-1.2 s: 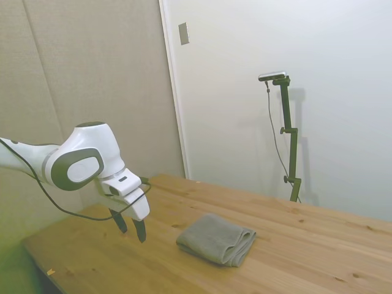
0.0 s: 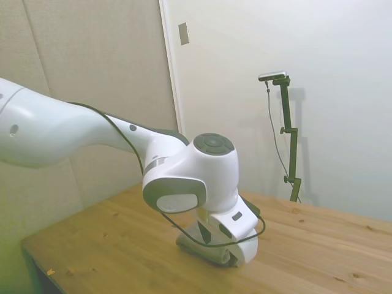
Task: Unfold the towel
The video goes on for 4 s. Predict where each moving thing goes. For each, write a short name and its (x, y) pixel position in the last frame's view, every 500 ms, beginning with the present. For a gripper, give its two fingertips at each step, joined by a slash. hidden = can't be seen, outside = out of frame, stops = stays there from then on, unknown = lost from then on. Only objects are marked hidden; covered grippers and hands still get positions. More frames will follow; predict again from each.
gray towel: (216, 240) (216, 240) (216, 240) (216, 240) (216, 240) (216, 240) (213, 236) (207, 233) (201, 232)
gripper: (232, 264)/(210, 242) (235, 268)/(215, 245) (227, 264)/(209, 244) (221, 260)/(211, 249) (218, 257)/(215, 253) (217, 251)/(216, 251) (203, 222)/(203, 222) (177, 200)/(177, 200) (159, 199)/(159, 199)

